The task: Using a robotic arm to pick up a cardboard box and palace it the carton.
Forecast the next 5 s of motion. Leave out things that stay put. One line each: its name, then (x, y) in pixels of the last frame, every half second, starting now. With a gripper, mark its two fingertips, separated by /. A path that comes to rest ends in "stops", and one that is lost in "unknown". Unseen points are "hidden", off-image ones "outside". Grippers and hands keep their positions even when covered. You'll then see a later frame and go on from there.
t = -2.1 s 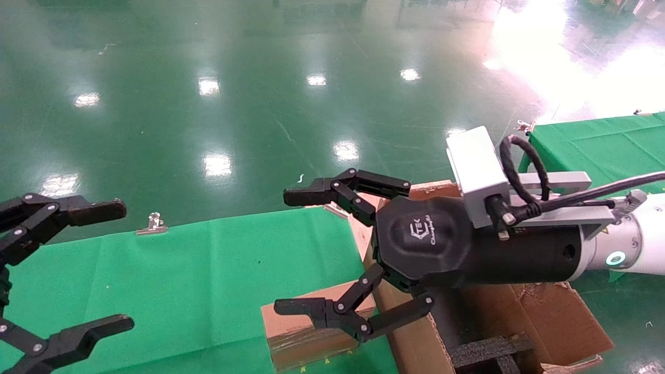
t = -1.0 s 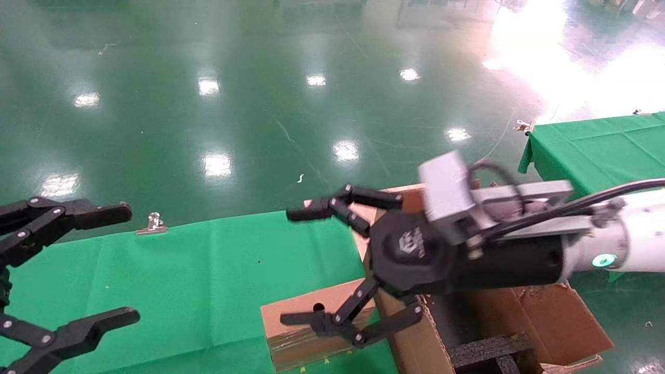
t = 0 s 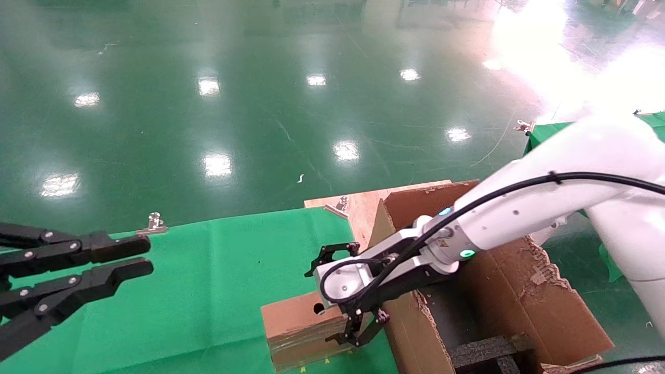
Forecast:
small cardboard box: (317, 324) (317, 324) (317, 324) (317, 325) (319, 316) (327, 251) (349, 191) (377, 179) (467, 182) (494, 209) (514, 226)
robot's left gripper: (67, 293)/(66, 263) (69, 282)/(68, 273) (68, 291)/(66, 265) (59, 316)/(56, 247) (43, 339)/(41, 235) (38, 344)/(37, 233) stops
robot's right gripper: (328, 335)/(311, 284) (336, 337)/(315, 290) (335, 338)/(315, 292) (331, 333)/(315, 297) (325, 325)/(316, 304) (337, 267)/(332, 252) (364, 198)/(361, 187) (396, 176)/(394, 164) (483, 184)/(483, 174) (521, 213)/(521, 204) (524, 224)/(526, 217)

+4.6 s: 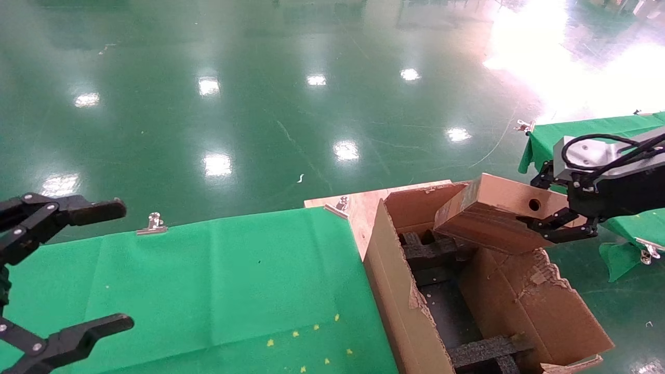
small cardboard box: (500, 214) (518, 229) (527, 244) (526, 261) (522, 274) (514, 281) (504, 286) (499, 293) (499, 296) (492, 300) (484, 304)
robot's right gripper: (522, 215)/(522, 206) (526, 226)/(529, 219) (534, 233)/(540, 230) (530, 247)/(537, 245) (530, 262)/(536, 260) (518, 268)/(523, 266) (501, 274)/(506, 272) (495, 284)/(499, 282) (495, 292)/(500, 290) (493, 290)/(500, 287) (489, 284)/(504, 277)

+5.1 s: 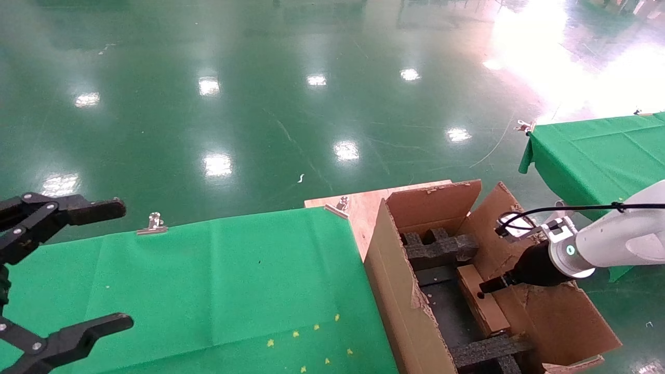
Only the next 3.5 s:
robot's right gripper: (488, 280)/(505, 272) (455, 222)/(479, 207) (419, 184)/(442, 162) (393, 193)/(415, 169) (344, 211)/(363, 181) (308, 230)/(323, 187) (287, 262)/(298, 196) (286, 301)/(290, 209)

